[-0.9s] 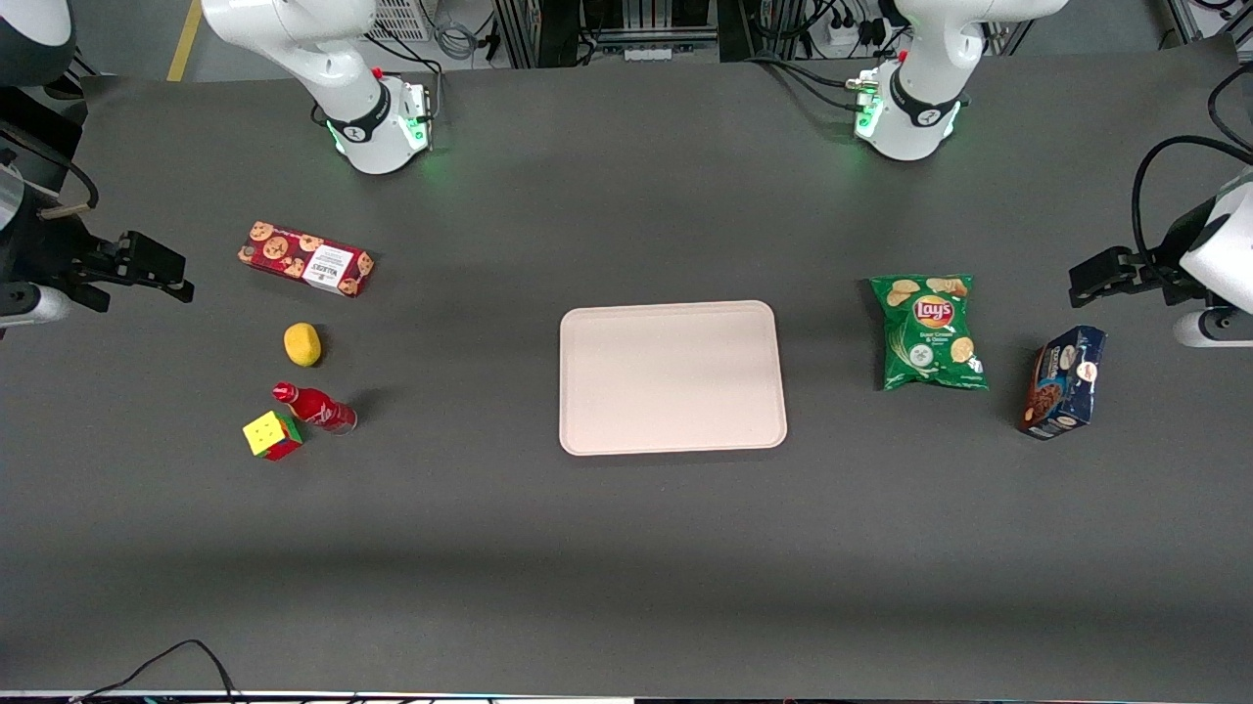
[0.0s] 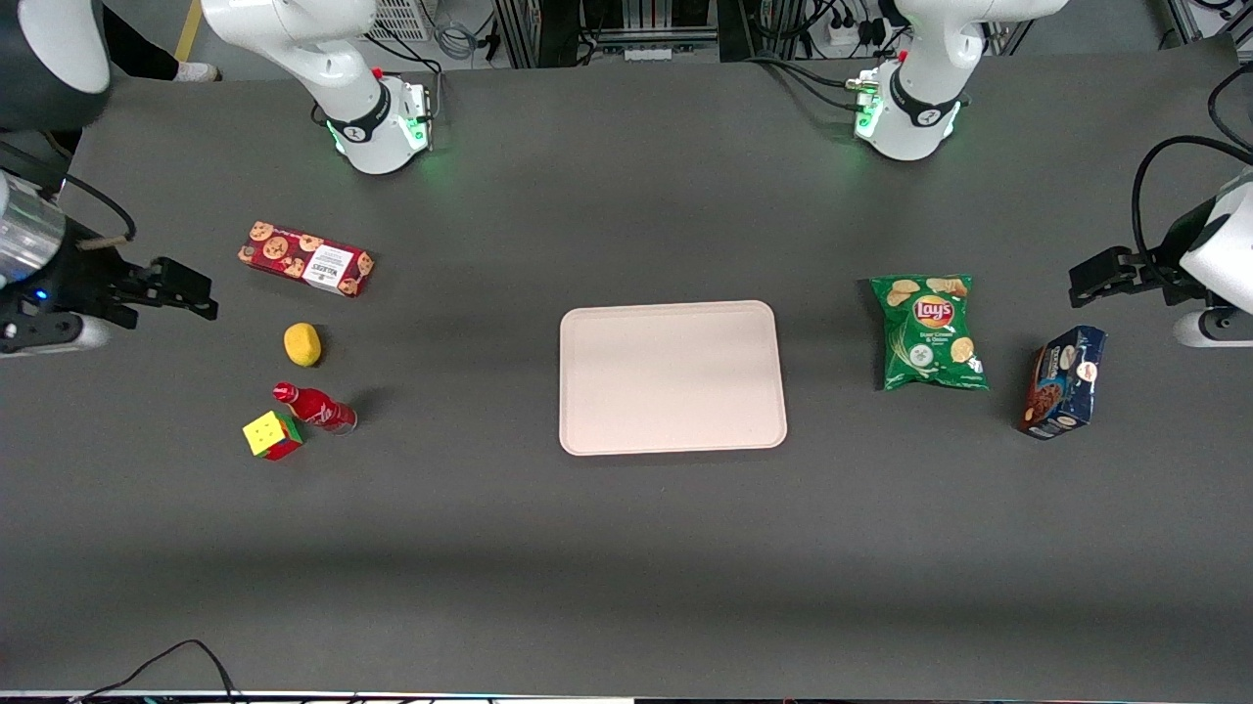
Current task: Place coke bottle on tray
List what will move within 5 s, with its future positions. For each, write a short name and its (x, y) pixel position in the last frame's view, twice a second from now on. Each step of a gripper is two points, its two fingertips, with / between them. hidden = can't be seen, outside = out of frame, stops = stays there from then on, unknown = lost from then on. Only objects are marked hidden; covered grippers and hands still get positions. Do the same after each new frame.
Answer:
red coke bottle: (317, 409) (317, 409) (317, 409) (317, 409) (317, 409) (315, 409) (297, 392) (296, 340) (407, 334) (511, 333) (567, 373)
gripper: (139, 321)/(213, 313) (208, 371)/(272, 363) (252, 396)/(310, 387) (255, 404)/(310, 394) (262, 403)/(310, 395) (282, 403)/(302, 399) (266, 393)/(286, 390) (218, 315)/(243, 309) (320, 287)/(347, 283) (485, 316)/(510, 315) (553, 362)/(575, 363)

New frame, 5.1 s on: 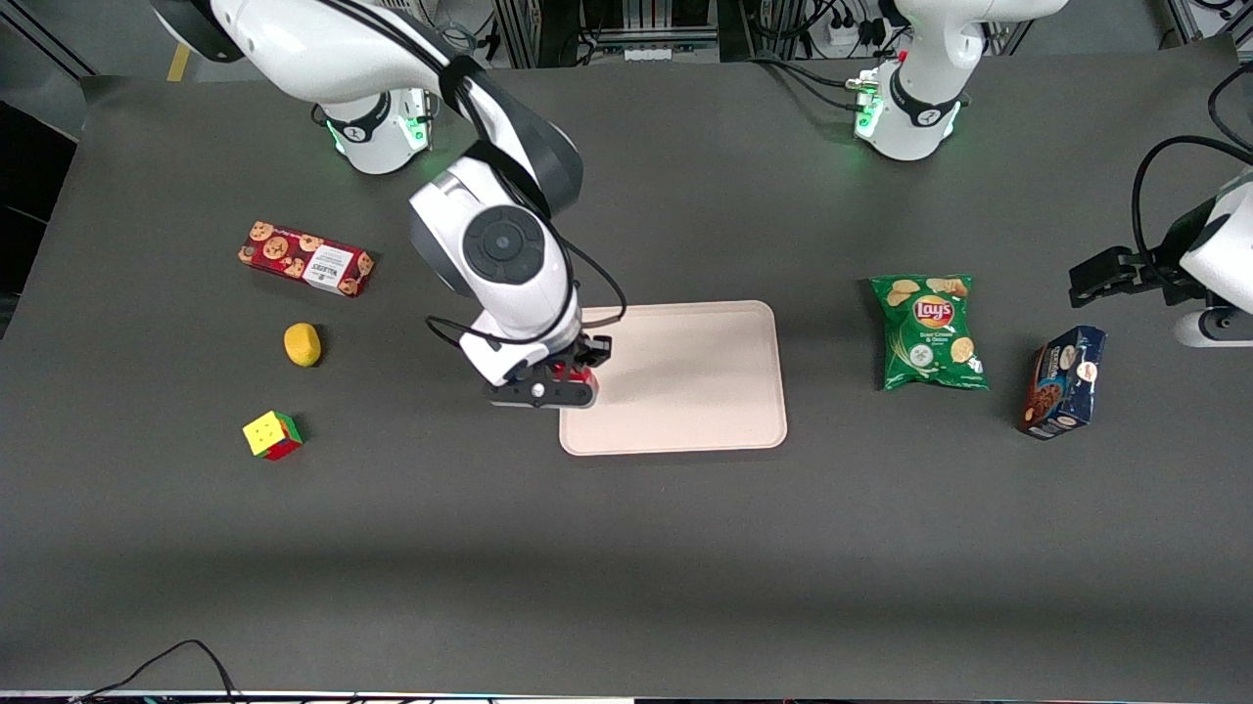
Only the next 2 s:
gripper: (559, 367)/(581, 368) (572, 382)/(593, 384) (569, 382)/(599, 384) (559, 379)/(617, 385) (458, 396)/(524, 396)

